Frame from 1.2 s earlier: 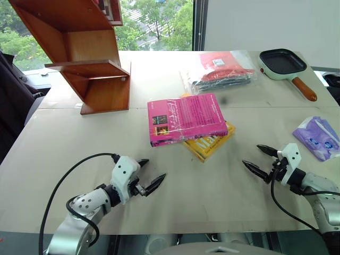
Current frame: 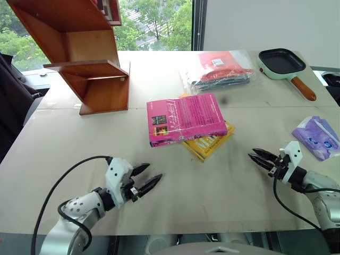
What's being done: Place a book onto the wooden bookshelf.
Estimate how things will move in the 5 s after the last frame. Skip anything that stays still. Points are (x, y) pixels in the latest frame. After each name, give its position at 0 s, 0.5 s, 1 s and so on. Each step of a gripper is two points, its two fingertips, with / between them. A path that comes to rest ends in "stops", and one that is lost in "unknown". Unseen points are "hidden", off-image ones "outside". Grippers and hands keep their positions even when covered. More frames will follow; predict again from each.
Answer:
pink book: (185, 118) (183, 119) (179, 119) (177, 119) (176, 119) (174, 121) (170, 122) (171, 122) (174, 122) (176, 119) (178, 117)
left gripper: (150, 164)/(163, 174) (142, 153)/(147, 157) (133, 143)/(144, 155) (127, 140)/(147, 161) (124, 141)/(146, 162) (120, 147)/(142, 167) (121, 147)/(142, 166) (123, 151)/(142, 163) (142, 148)/(155, 141) (152, 142)/(161, 133) (162, 136)/(167, 126)
right gripper: (248, 154)/(252, 149) (231, 111)/(234, 109) (209, 90)/(213, 82) (192, 90)/(195, 78) (186, 93)/(187, 82) (189, 98)/(189, 87) (203, 106)/(202, 95) (212, 106)/(213, 96) (232, 110)/(236, 97) (244, 131)/(250, 111) (257, 152)/(263, 125)

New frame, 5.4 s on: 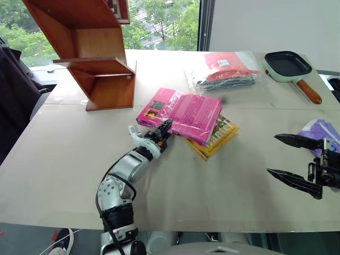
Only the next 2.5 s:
pink book: (180, 115) (135, 47) (100, 13) (86, 38) (83, 44) (85, 46)
left gripper: (169, 131)/(172, 120) (121, 60)/(123, 49) (86, 22)/(87, 9) (76, 45)/(77, 29) (69, 52)/(69, 32) (63, 54)/(61, 32)
right gripper: (267, 169)/(274, 136) (267, 129)/(276, 99) (267, 97)/(274, 72) (263, 84)/(264, 61) (262, 87)/(264, 65) (261, 96)/(266, 74)

